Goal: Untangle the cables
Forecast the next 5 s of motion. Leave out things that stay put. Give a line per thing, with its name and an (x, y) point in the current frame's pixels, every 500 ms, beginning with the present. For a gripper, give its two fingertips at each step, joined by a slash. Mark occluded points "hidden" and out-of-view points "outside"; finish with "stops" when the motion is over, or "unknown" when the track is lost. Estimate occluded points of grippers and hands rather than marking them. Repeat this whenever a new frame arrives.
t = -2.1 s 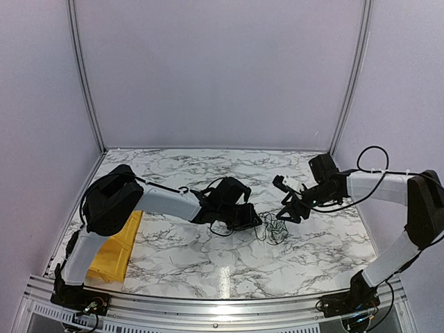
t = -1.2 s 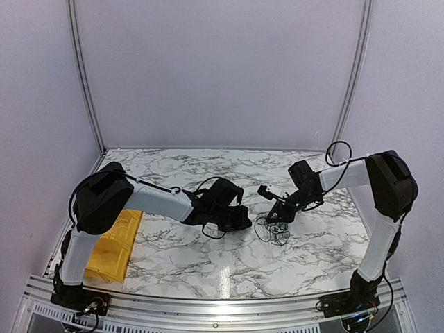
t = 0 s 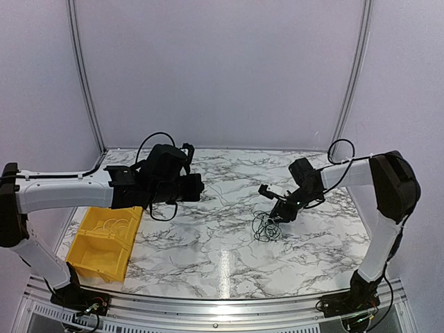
thin white cable: (219, 196) (215, 202) (213, 201) (193, 178) (153, 135) (140, 155) (126, 181) (114, 206) (112, 216) (112, 220) (113, 224)
black cable: (266, 227) (257, 225) (255, 226) (256, 224) (262, 221) stops
dark green cable: (268, 228) (257, 226) (255, 227) (257, 225) (262, 222) stops
thin white cable: (268, 227) (258, 225) (256, 225) (257, 224) (262, 221) stops
robot's left gripper: (202, 187)/(202, 187) (205, 196)/(205, 196) (204, 198)/(204, 198) (185, 174)/(185, 174) (137, 123)/(138, 123) (128, 144)/(129, 144) (110, 171)/(111, 171) (91, 190)/(91, 190) (80, 194)/(81, 194) (92, 218)/(92, 218) (107, 224)/(108, 224)
robot's right gripper: (269, 220)/(271, 215) (253, 217)/(255, 204) (239, 226)/(242, 215) (241, 224)/(242, 218) (249, 216)/(250, 215) (256, 205)/(260, 193) (280, 210)/(285, 191) (295, 203)/(305, 186) (296, 202)/(305, 185) (296, 203)/(306, 186) (296, 206)/(305, 190)

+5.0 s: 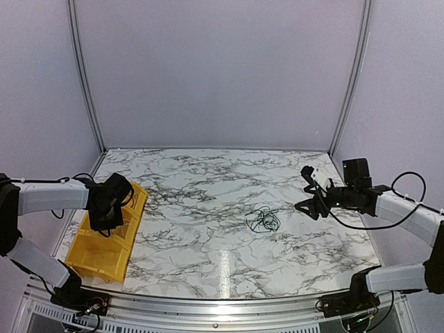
black cable: (264, 220) (264, 220) (264, 220) (264, 220) (264, 220) (264, 220) (261, 224) (256, 228) (252, 232) (253, 232) (241, 235)
dark green cable: (265, 221) (265, 221) (265, 221) (265, 221) (265, 221) (265, 221) (263, 224) (261, 228) (258, 231) stops
thin white cable: (264, 220) (264, 220) (264, 220) (264, 220) (264, 220) (264, 220) (263, 223) (260, 227) (258, 230) stops
robot's left gripper: (107, 224)/(109, 224) (98, 204)/(113, 201) (127, 183)/(140, 180) (158, 199)/(171, 197) (170, 202)/(183, 202) (183, 208)/(196, 212) (186, 209)/(199, 214) (199, 225)/(210, 236) (220, 223)/(231, 233) (236, 222)/(237, 223) (221, 232)/(222, 232)
robot's right gripper: (296, 206)/(305, 190) (295, 207)/(305, 191) (288, 193)/(293, 181) (259, 208)/(263, 195) (255, 211)/(258, 202) (254, 209)/(255, 199) (252, 212)/(252, 211) (243, 214)/(243, 214) (241, 224)/(240, 224) (240, 225)/(240, 224) (250, 235)/(249, 218)

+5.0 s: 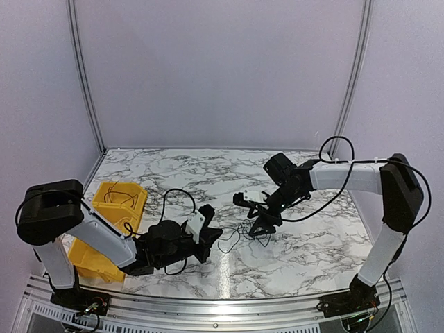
black cable: (241, 235) (223, 224) (205, 212) (180, 199) (125, 172) (78, 146) (97, 157) (103, 173) (109, 177) (100, 181) (92, 189)
dark green cable: (255, 232) (253, 229) (250, 226) (247, 224) (245, 220) (249, 215) (253, 214) stops
thin white cable: (257, 232) (256, 230) (256, 228) (255, 226) (256, 224) (258, 221) stops
robot's left gripper: (221, 232)/(222, 232) (214, 235)/(214, 235) (186, 206)/(186, 206) (109, 156)/(109, 156) (69, 130)/(69, 130) (41, 91)/(41, 91) (51, 110)/(51, 110) (90, 133)/(90, 133) (91, 136)/(91, 136) (64, 130)/(64, 130) (49, 152)/(49, 152)
robot's right gripper: (250, 235)/(249, 218) (244, 236)/(245, 222) (245, 229)/(246, 225) (253, 227)/(253, 225) (254, 225)/(254, 224) (259, 220)/(259, 219) (270, 204)/(276, 188) (283, 208)/(291, 192) (288, 212)/(296, 198) (287, 215)/(295, 201) (286, 218)/(294, 205)

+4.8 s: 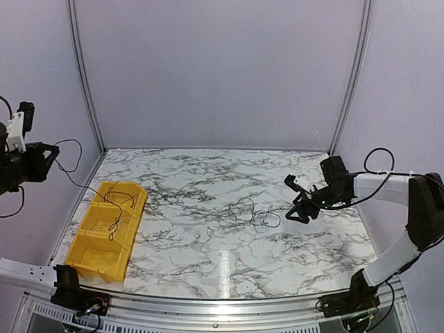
black cable: (90, 186) (96, 197) (112, 219) (81, 213) (64, 197) (86, 217) (97, 242) (103, 255) (103, 258) stops
robot's left gripper: (59, 150)/(59, 150) (74, 165)/(74, 165) (82, 178)/(82, 178) (50, 164)/(50, 164) (38, 157)/(38, 157) (59, 182)/(59, 182) (79, 212)/(79, 212) (94, 239)/(94, 239) (107, 255)/(108, 255) (98, 252)/(98, 252) (84, 244)/(98, 244)
robot's right gripper: (287, 216)/(294, 203) (286, 219)/(293, 206) (286, 220)/(292, 208) (285, 222)/(291, 210) (285, 224)/(291, 212) (285, 225)/(291, 213) (284, 226)/(290, 215) (285, 227)/(290, 215) (285, 227)/(290, 215) (284, 225)/(289, 214) (283, 224)/(287, 213)

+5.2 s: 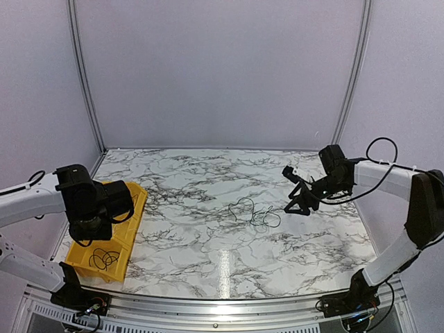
dark green cable: (254, 214) (254, 214) (254, 214) (254, 214) (255, 216) (257, 217) (256, 220) (216, 211) (167, 196) (205, 202) (259, 222)
thin white cable: (261, 220) (261, 220) (261, 220) (261, 220) (261, 219) (262, 220) (269, 227) (228, 227) (165, 214) (209, 222) (281, 242)
robot's left gripper: (86, 234)/(102, 234) (112, 156)/(146, 163) (177, 179)/(209, 189) (190, 201)/(219, 209) (206, 208)/(224, 204) (227, 216)/(235, 211) (231, 220)/(231, 220) (192, 193)/(192, 193) (146, 149)/(146, 149) (212, 149)/(212, 149) (215, 212)/(215, 212)
robot's right gripper: (285, 210)/(289, 197) (293, 163)/(302, 140) (264, 198)/(270, 184) (252, 197)/(256, 190) (247, 205)/(247, 205) (248, 212)/(249, 212) (254, 219)/(256, 213) (265, 226)/(266, 223) (266, 223)/(267, 220) (285, 211)/(290, 201) (274, 211)/(276, 193)

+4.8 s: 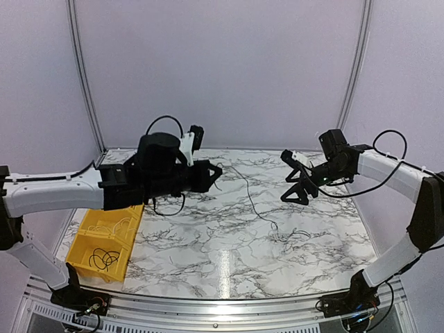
dark green cable: (262, 210) (254, 236) (254, 233) (230, 217) (194, 191) (139, 180) (91, 173) (76, 157) (62, 161) (49, 169) (74, 160)
thin white cable: (283, 239) (278, 246) (277, 247) (268, 246) (264, 244) (270, 242) stops
robot's left gripper: (220, 171)/(220, 171) (218, 222)/(218, 222) (219, 221)/(219, 221) (194, 189)/(194, 189) (110, 141)/(110, 141) (59, 106)/(59, 106) (54, 98)/(54, 98) (36, 74)/(36, 74) (24, 57)/(24, 57) outside (54, 54)/(54, 54)
robot's right gripper: (281, 199)/(286, 181) (266, 246)/(264, 226) (265, 254)/(263, 241) (265, 251)/(264, 248) (268, 242)/(268, 241) (273, 235)/(274, 232) (275, 233)/(276, 230) stops

